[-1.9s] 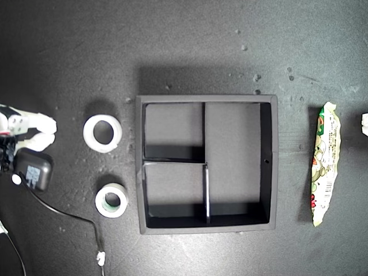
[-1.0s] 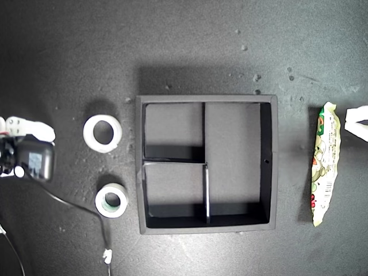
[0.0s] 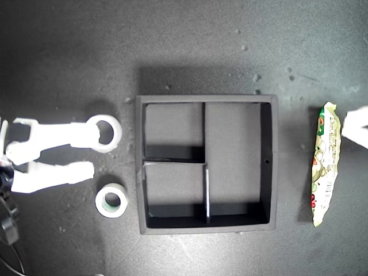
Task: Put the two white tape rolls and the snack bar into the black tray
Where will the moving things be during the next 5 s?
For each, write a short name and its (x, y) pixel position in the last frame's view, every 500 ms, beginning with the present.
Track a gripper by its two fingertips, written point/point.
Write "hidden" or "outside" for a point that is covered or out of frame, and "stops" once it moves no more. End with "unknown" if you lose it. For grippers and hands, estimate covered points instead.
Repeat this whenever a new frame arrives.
wide white tape roll: (102, 133) (102, 133) (102, 132) (102, 131) (104, 131) (114, 138) (126, 143) (147, 143) (169, 135) (177, 132) (177, 136)
yellow-green snack bar: (325, 163) (325, 163) (325, 163) (325, 163) (325, 164) (328, 166) (331, 177) (290, 213) (254, 219) (239, 193) (230, 171)
robot's left gripper: (101, 161)/(106, 143) (106, 156)/(114, 139) (89, 154)/(97, 137) (93, 153)/(100, 137) (103, 143)/(106, 137) (99, 147)/(99, 145) (123, 158)/(123, 157) (142, 160)/(142, 159) (171, 159)/(172, 157) (159, 145)/(163, 138) (140, 154)/(147, 140)
robot's right gripper: (342, 130)/(342, 129) (344, 177)/(337, 166) (354, 202)/(338, 193) (356, 196)/(335, 184) (355, 179)/(335, 164) (338, 169)/(321, 154) (333, 178)/(329, 174) (289, 222)/(285, 220) (237, 237)/(232, 233) (247, 197)/(240, 191) (282, 199)/(259, 181)

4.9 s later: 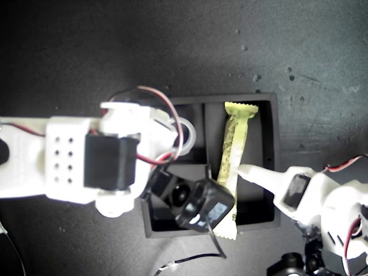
small white tape roll: (112, 201) (112, 201) (112, 201) (113, 202) (105, 200) (97, 198) (122, 201) (146, 203) (171, 205) stops
robot's left gripper: (147, 149)/(154, 135) (112, 199)/(117, 187) (107, 215)/(110, 203) (107, 220)/(110, 208) (116, 223)/(119, 212) (103, 208)/(103, 206) (159, 219)/(160, 217) (167, 217)/(170, 211) (144, 206)/(152, 189) (59, 136)/(59, 135) (56, 133)/(56, 133)
robot's right gripper: (273, 194)/(249, 174) (318, 192)/(305, 174) outside outside outside outside outside outside/(366, 160) outside/(367, 156) outside (356, 120)/(356, 120)

